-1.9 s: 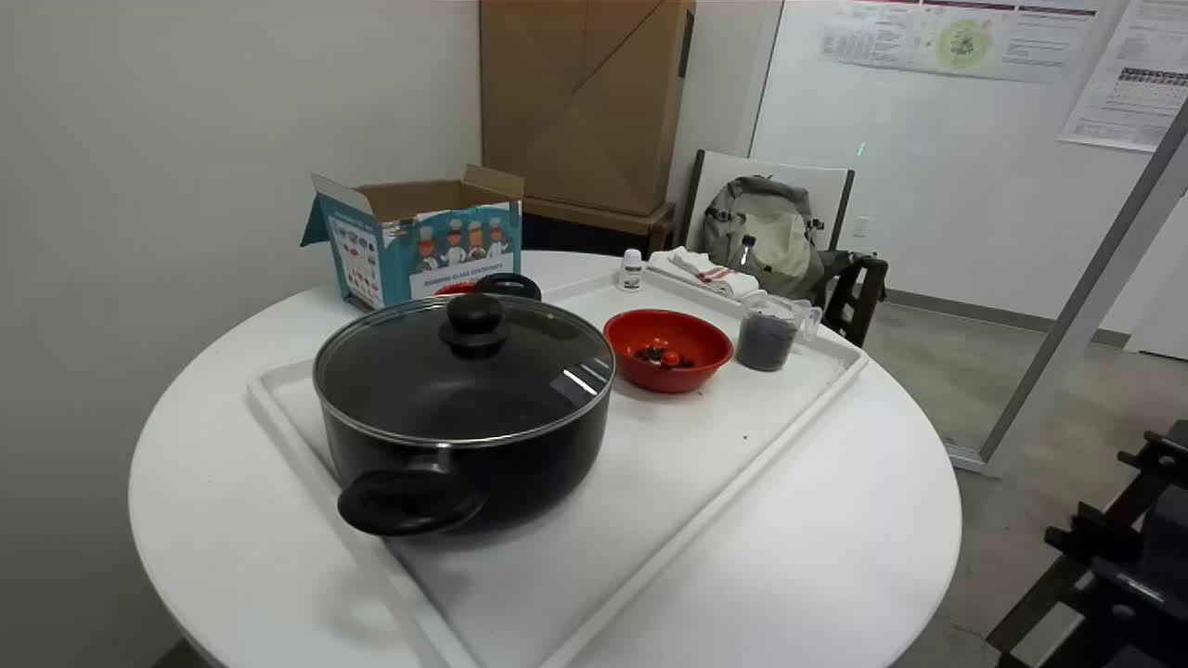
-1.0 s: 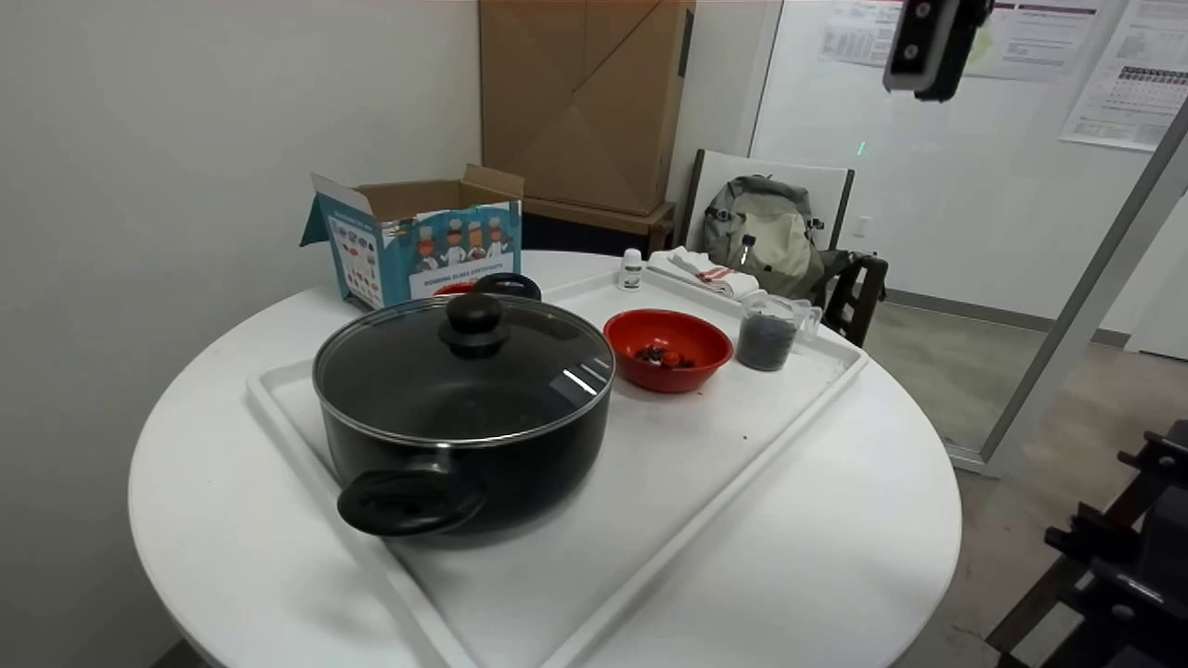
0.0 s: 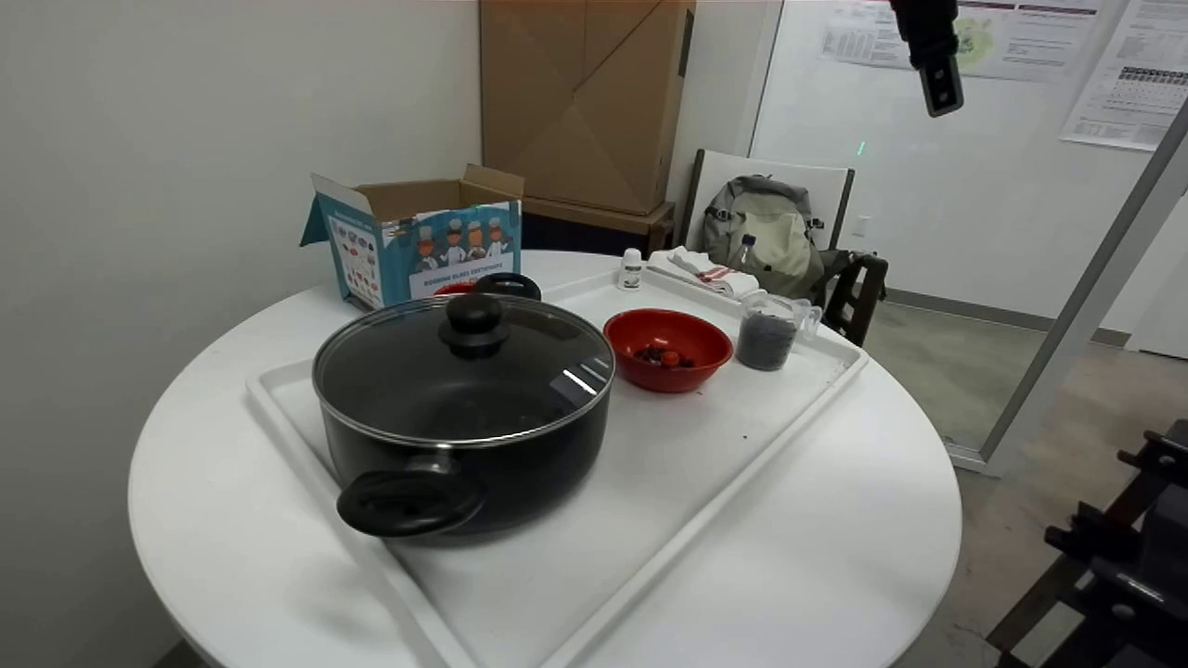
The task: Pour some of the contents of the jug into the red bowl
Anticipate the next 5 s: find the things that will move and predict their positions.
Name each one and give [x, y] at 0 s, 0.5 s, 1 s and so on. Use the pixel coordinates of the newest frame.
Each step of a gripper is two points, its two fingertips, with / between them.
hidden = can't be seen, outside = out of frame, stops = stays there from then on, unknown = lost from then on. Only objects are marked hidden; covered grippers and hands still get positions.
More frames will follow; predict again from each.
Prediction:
gripper: [939, 78]/[943, 112] [933, 87]/[940, 122] [965, 89]/[979, 130] [876, 141]/[892, 174] [825, 209]/[849, 233] [812, 231]/[845, 250] [804, 261]/[842, 279] [821, 277]/[863, 295] [824, 278]/[863, 297] [810, 268]/[845, 289] [807, 287]/[843, 308]

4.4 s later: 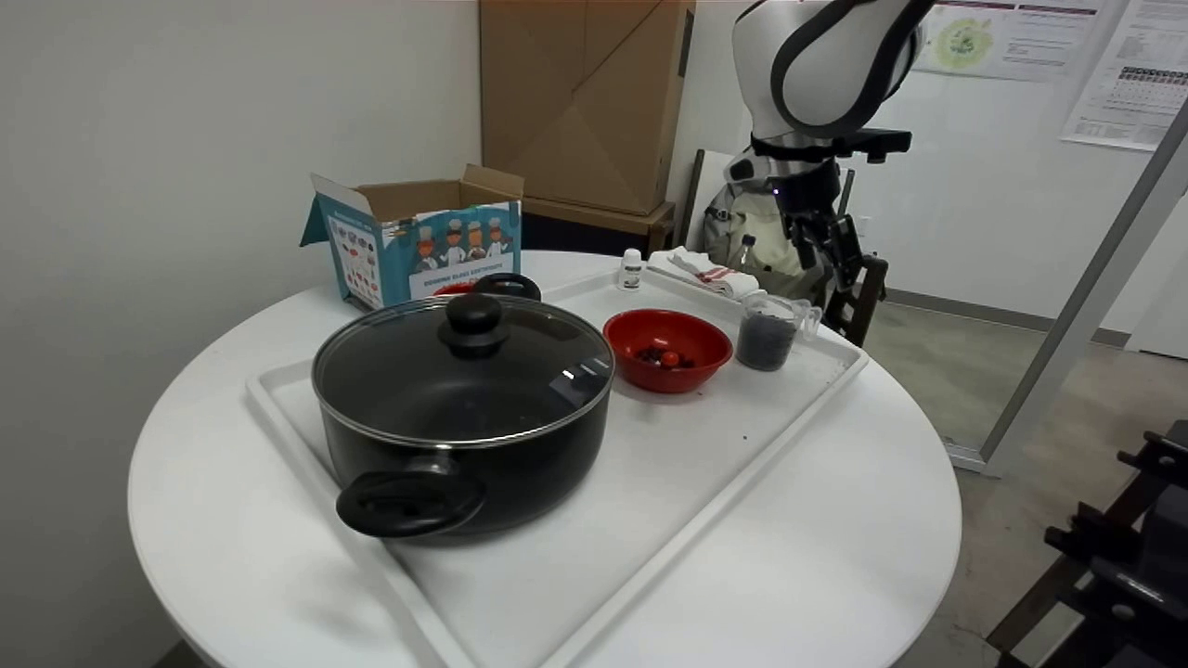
clear plastic jug with dark contents: [770, 332] [770, 332] [769, 332] [768, 330] [761, 294] [754, 257] [740, 236] [714, 238] [688, 239] [676, 241] hidden
gripper: [811, 268]/[846, 288] [808, 284]/[844, 305] [804, 298]/[836, 317] [806, 310]/[819, 318] [794, 307]/[805, 314] [790, 268]/[801, 275] [769, 182]/[782, 189] [690, 162]/[706, 168] [674, 179]/[692, 183] [673, 183]/[692, 186] [669, 174]/[689, 176]

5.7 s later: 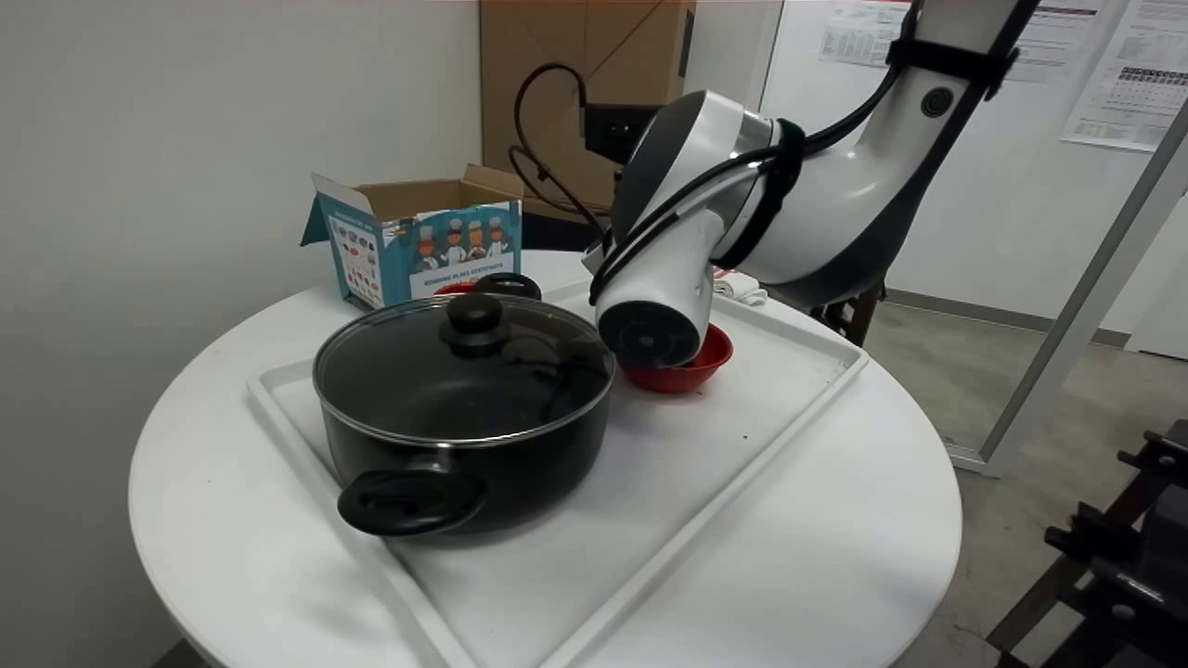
gripper: [662, 156]/[682, 157] [664, 157]/[684, 158] [664, 145]/[684, 146] [665, 144]/[685, 145] [689, 157]/[709, 159] [716, 165]/[735, 168] [745, 179]/[763, 187] [770, 203]/[783, 213] [777, 224]/[786, 236] [787, 231]/[791, 243] [813, 237]/[811, 247]

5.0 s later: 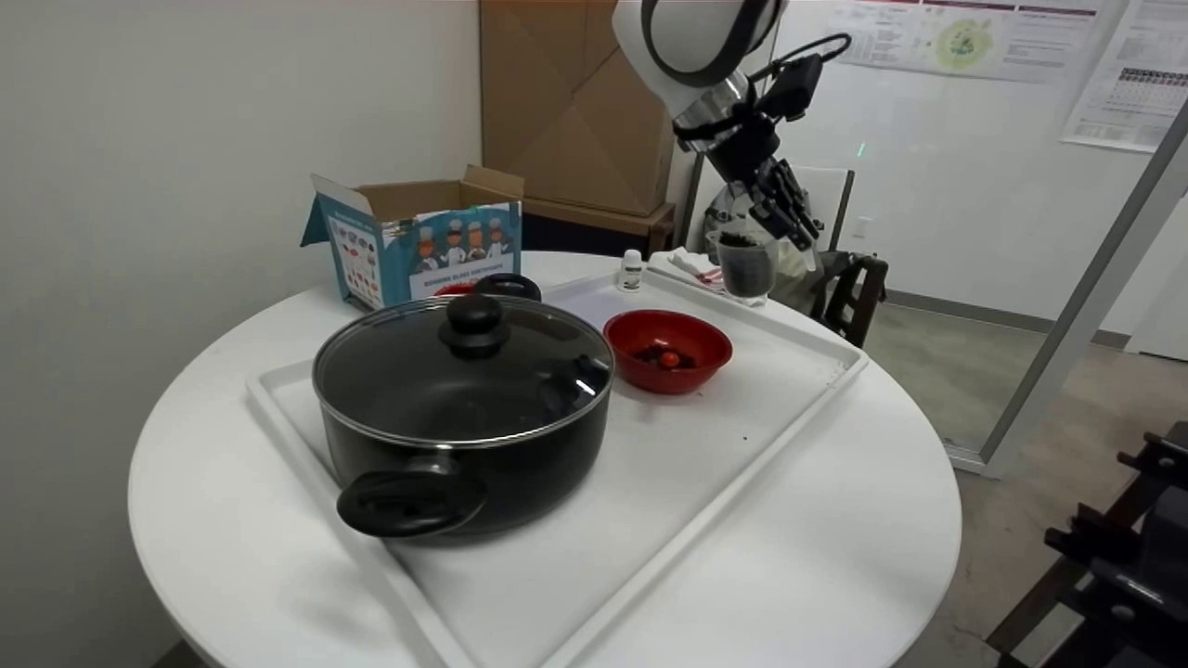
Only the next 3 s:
clear plastic jug with dark contents: [750, 262] [737, 285] [757, 323] [762, 326] stops
gripper: [813, 237]/[811, 247] [796, 277]/[791, 286] [818, 318]/[811, 325] [832, 325]/[815, 337] [817, 254]/[787, 270] [796, 138]/[738, 163] [754, 92]/[698, 127]

